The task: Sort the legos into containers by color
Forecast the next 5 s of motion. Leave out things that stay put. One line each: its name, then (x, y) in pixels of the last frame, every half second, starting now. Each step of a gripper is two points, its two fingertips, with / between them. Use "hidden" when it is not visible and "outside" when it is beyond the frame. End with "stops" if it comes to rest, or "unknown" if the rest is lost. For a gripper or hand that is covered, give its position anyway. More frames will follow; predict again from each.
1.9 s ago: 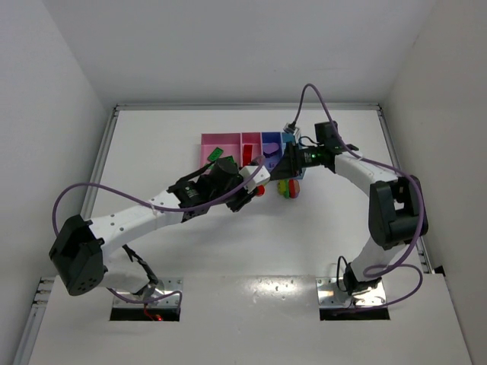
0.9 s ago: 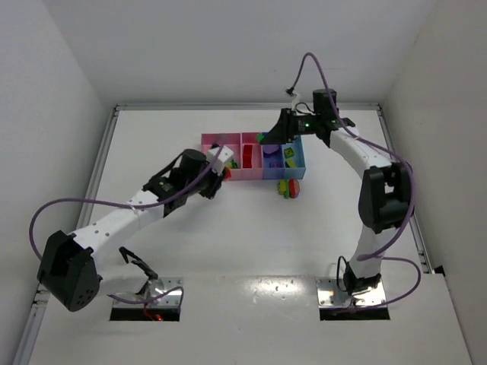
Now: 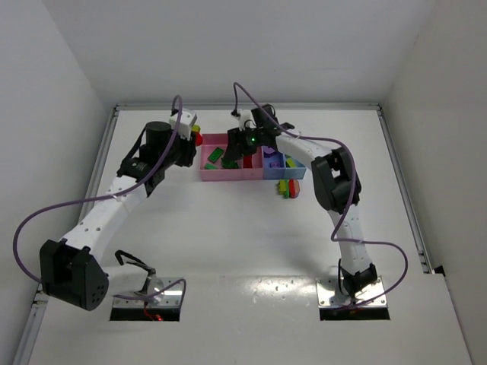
lime curved brick: (196, 129) (209, 137) (228, 148) (235, 153) (238, 156) (275, 133) (285, 146) (292, 160) stops
red rounded lego piece: (196, 138) (209, 145) (225, 156) (231, 161) (233, 165) (230, 179) (232, 171) (235, 164) (241, 161) (247, 159) (256, 148)
green rounded brick: hidden (210, 156) (222, 165) (227, 170) (227, 173) (222, 187) (225, 178) (229, 172) (235, 169) (240, 167) (237, 174)
robot's left gripper: (186, 147)/(195, 151) (197, 153)/(205, 158) (219, 165)/(226, 172) (224, 168)/(230, 176) (224, 170)/(230, 178) (219, 185)/(225, 193) (223, 171)/(229, 178) (224, 171)/(230, 178) (230, 175)/(236, 183) (236, 165)/(242, 173) (237, 163)/(243, 171)
robot's right gripper: (224, 160)/(233, 156) (233, 154)/(235, 153) (237, 157)/(237, 157) (236, 157)/(237, 157) (238, 157)/(239, 158) (274, 136)/(276, 137) (296, 147)/(302, 146) (279, 152)/(295, 150) (251, 151)/(251, 152) (245, 156)/(244, 158) (245, 157)/(245, 159)

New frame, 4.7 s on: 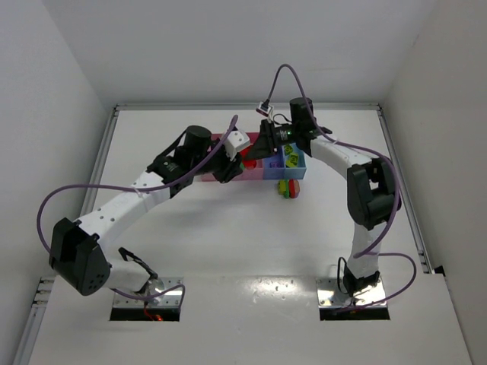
red rounded lego piece: (248, 158) (263, 140) (250, 146) (251, 149) (253, 151) (253, 154) (253, 154) hidden hidden hidden hidden
green rounded brick: (240, 166) (235, 181) (208, 168) (211, 158) (215, 149) (217, 162) hidden hidden hidden hidden hidden
robot's left gripper: (237, 163)/(243, 171) (231, 178)/(237, 186) (205, 162)/(213, 166) (203, 150)/(211, 154) (211, 146)/(218, 148) (209, 147)/(227, 151) (229, 153)/(240, 162) (254, 179)/(261, 194) (272, 187)/(277, 205) (282, 183)/(282, 203) (289, 175)/(289, 195)
robot's right gripper: (244, 159)/(243, 160) (261, 139)/(261, 139) (246, 146)/(251, 144) (252, 148)/(258, 146) (241, 151)/(260, 144) (280, 147)/(301, 138) (293, 201)/(300, 181) (298, 192)/(310, 178) (330, 175)/(349, 177) (343, 169)/(361, 175) (344, 167)/(361, 174)

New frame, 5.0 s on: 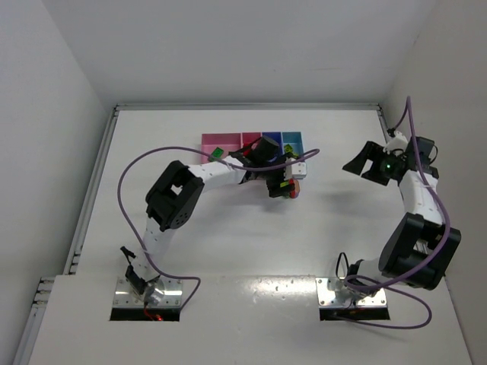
lime curved brick: (292, 160) (292, 154) (291, 151) stops
lime and green brick pair: (283, 189) (283, 189) (283, 189) (283, 189) (283, 191) (267, 202) (272, 195) (274, 191) (275, 191) (269, 194) (269, 212)
red flat brick: (291, 189) (291, 189) (291, 189) (291, 189) (291, 191) (274, 201) (279, 192) (281, 187) (281, 186) (288, 174) (292, 174)
lilac printed rounded brick: (297, 189) (297, 189) (297, 189) (297, 189) (296, 191) (279, 201) (283, 191) (285, 185) (286, 184) (293, 173) (296, 174)
robot's left gripper: (289, 175)/(289, 195) (286, 175)/(287, 195) (280, 179)/(280, 197) (281, 177)/(282, 194) (281, 183)/(281, 194) (262, 194)/(264, 206) (264, 181)/(269, 195) (266, 179)/(271, 193) (267, 179)/(272, 193) (261, 183)/(266, 197) (260, 200)/(265, 213)
robot's right gripper: (344, 167)/(361, 174) (346, 168)/(362, 176) (347, 167)/(362, 176) (346, 167)/(361, 176) (346, 168)/(361, 177) (327, 171)/(339, 179) (297, 175)/(304, 180) (289, 181)/(293, 185) (286, 184)/(286, 185) (292, 176)/(292, 177) (298, 175)/(298, 176)

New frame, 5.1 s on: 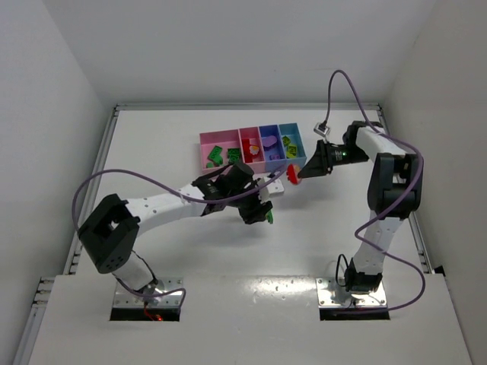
lime and green brick pair: (269, 216) (265, 221) (264, 220) (261, 228) stops
red flat brick: (292, 174) (295, 179) (296, 181) (296, 181) (292, 178) (285, 175) (282, 174) (278, 178) (279, 179) (265, 183) (253, 165)
lilac printed rounded brick: (297, 174) (300, 179) (301, 181) (301, 181) (297, 178) (290, 175) (288, 173) (281, 173) (280, 174) (302, 163) (297, 155)
robot's left gripper: (261, 206)/(265, 219) (255, 214)/(260, 225) (255, 212)/(261, 223) (254, 220)/(261, 234) (260, 177)/(268, 185) (276, 172)/(278, 174) (277, 172)/(279, 174) (280, 178)/(283, 182) (280, 180)/(282, 182) (269, 186)/(271, 188) (255, 164)/(260, 168)
robot's right gripper: (299, 176)/(299, 177) (302, 182)/(302, 183) (303, 184)/(303, 184) (303, 184)/(303, 184) (301, 179)/(301, 180) (290, 176)/(290, 176) (288, 175)/(288, 175) (283, 178)/(282, 178) (283, 178)/(283, 177) (304, 165)/(304, 166) (300, 158)/(301, 158)

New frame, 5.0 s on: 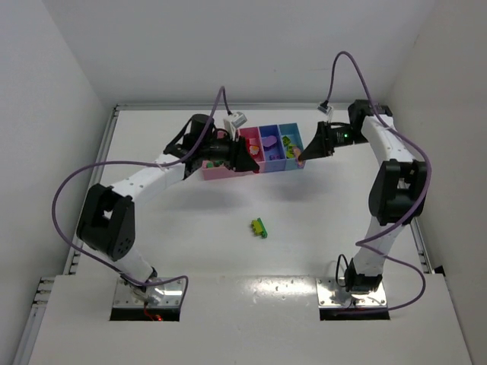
red flat brick: (253, 165) (246, 160) (241, 156) (246, 151) (251, 148) (254, 153) stops
lilac printed rounded brick: (298, 156) (292, 142) (275, 144) (272, 148) stops
robot's left gripper: (255, 164)/(260, 168) (243, 159)/(250, 163) (236, 155)/(243, 159) (243, 145)/(250, 148) (249, 142)/(257, 144) (247, 139)/(261, 144) (239, 131)/(253, 139) (234, 183)/(239, 199) (245, 206)/(235, 223) (260, 214)/(245, 225) (264, 216)/(248, 225)
robot's right gripper: (300, 158)/(301, 158) (290, 143)/(295, 143) (274, 150)/(281, 149) (263, 148)/(279, 145) (285, 139)/(303, 135) (288, 155)/(302, 150) (287, 187)/(296, 178) (286, 216)/(293, 204) (305, 203)/(318, 196) (323, 188)/(337, 188) (330, 182)/(343, 184)

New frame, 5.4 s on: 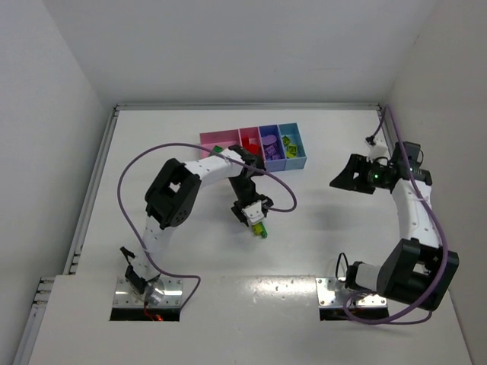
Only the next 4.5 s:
lime and green brick pair: (259, 228) (261, 227) (265, 219) (278, 175) (278, 156) (277, 154) (277, 154) (277, 154) (277, 157) (276, 159)
robot's left gripper: (265, 219)/(249, 227) (266, 225)/(252, 232) (266, 224)/(259, 230) (274, 182)/(277, 191) (271, 154)/(279, 161) (270, 154)/(278, 161) (271, 155)/(279, 161) (272, 154)/(281, 161) (269, 150)/(287, 167) (251, 157)/(263, 176)
robot's right gripper: (331, 183)/(344, 186) (333, 184)/(346, 187) (334, 185)/(346, 188) (317, 168)/(326, 173) (283, 153)/(290, 156) (280, 150)/(288, 152) (275, 153)/(280, 155) (275, 153)/(278, 154) (275, 152)/(276, 153) (279, 157)/(280, 157)

